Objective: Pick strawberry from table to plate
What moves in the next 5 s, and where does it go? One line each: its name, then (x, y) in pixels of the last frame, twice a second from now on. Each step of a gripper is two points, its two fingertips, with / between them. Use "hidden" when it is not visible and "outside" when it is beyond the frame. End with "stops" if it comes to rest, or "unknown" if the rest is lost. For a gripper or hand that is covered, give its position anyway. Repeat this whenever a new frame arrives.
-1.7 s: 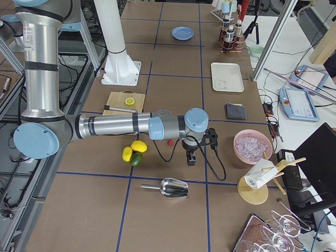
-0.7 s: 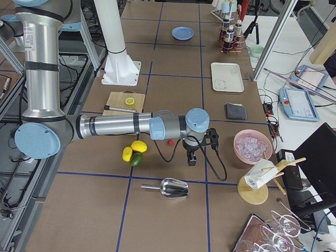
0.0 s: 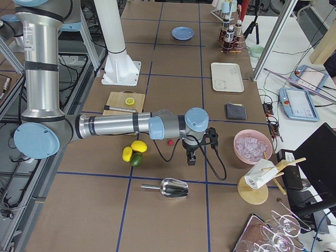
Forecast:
blue plate: (183, 33) (183, 33) (183, 33) (183, 33) (183, 33) (183, 33) (184, 34) (186, 35) (187, 37) (183, 51) (178, 66)
robot's left gripper: outside/(181, 3) (185, 12)/(182, 15) (187, 21)/(184, 24) (187, 26)/(184, 30) (186, 28)/(184, 31) (185, 30)/(184, 32) (185, 31)/(184, 31) (185, 30)/(185, 30) (187, 32)/(187, 32) (180, 52)/(180, 52) (176, 64)/(176, 64)

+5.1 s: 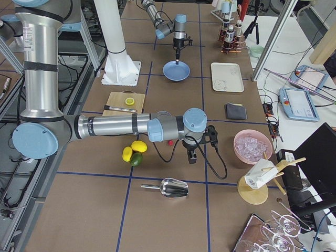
robot's left gripper: (176, 65)/(176, 65) (177, 66)/(177, 66) (177, 66)/(177, 66) (177, 67)/(177, 67) (177, 67)/(176, 67) (177, 67)/(177, 67) (177, 67)/(177, 68) (179, 61)/(179, 63) (180, 51)/(180, 52) (179, 48)/(179, 49) (179, 48)/(179, 49)
robot's right gripper: (187, 142)/(190, 159) (187, 142)/(190, 159) (187, 142)/(190, 159) (187, 142)/(190, 159) (187, 142)/(190, 159) (187, 142)/(190, 159) (187, 142)/(190, 159) (187, 136)/(190, 153) (183, 128)/(185, 143) (177, 127)/(177, 141) (171, 134)/(171, 147)

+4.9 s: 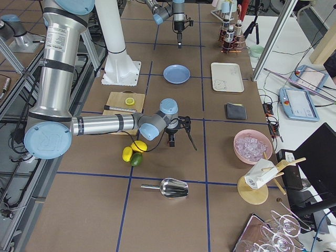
small red strawberry: (170, 142) (170, 142) (171, 141) (173, 137) (178, 121) (178, 104) (178, 86) (178, 72) (177, 73) stops
robot's left gripper: (179, 48)/(179, 49) (179, 48)/(179, 49) (180, 48)/(179, 49) (180, 48)/(179, 49) (180, 46)/(180, 47) (186, 38)/(186, 39) (190, 30)/(188, 32) (191, 23)/(189, 25) stops
robot's right gripper: (172, 132)/(173, 145) (169, 137)/(169, 150) (169, 141)/(169, 146) (171, 138)/(171, 142) (176, 121)/(176, 125) (180, 93)/(179, 98) (177, 74)/(175, 78) (177, 72)/(176, 75) (177, 74)/(175, 77) stops

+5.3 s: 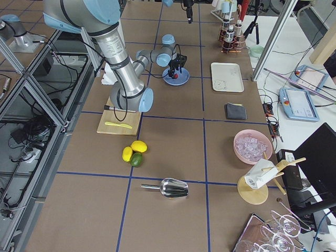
robot's left gripper: (191, 22)/(189, 24) (191, 22)/(189, 24) (192, 15)/(190, 18) (193, 5)/(189, 9) outside outside stops
robot's right gripper: (177, 71)/(173, 78) (181, 62)/(176, 72) (181, 72)/(178, 82) (187, 99)/(187, 112) (185, 131)/(187, 147) (183, 147)/(186, 164) (181, 148)/(184, 166) stops

